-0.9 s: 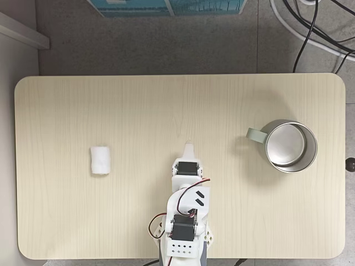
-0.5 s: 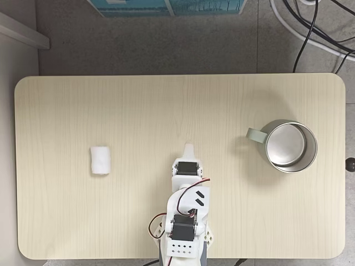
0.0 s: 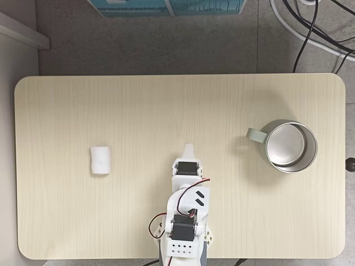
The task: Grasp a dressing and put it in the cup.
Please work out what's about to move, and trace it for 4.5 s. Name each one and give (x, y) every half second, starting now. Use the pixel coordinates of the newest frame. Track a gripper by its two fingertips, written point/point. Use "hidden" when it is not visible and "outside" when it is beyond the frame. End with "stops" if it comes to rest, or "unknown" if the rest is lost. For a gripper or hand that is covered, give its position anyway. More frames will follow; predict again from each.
white gauze dressing roll: (100, 160) (100, 160) (102, 161) (103, 161) (105, 162) (123, 161) (183, 138) hidden hidden hidden
white robot gripper: (189, 144)/(189, 141) (159, 152)/(161, 152) (141, 154)/(139, 157) (123, 156)/(116, 162) (109, 159)/(99, 166) (123, 156)/(117, 163) (195, 133)/(197, 141) (273, 139)/(268, 149) (292, 132)/(281, 152) (303, 127)/(289, 154)

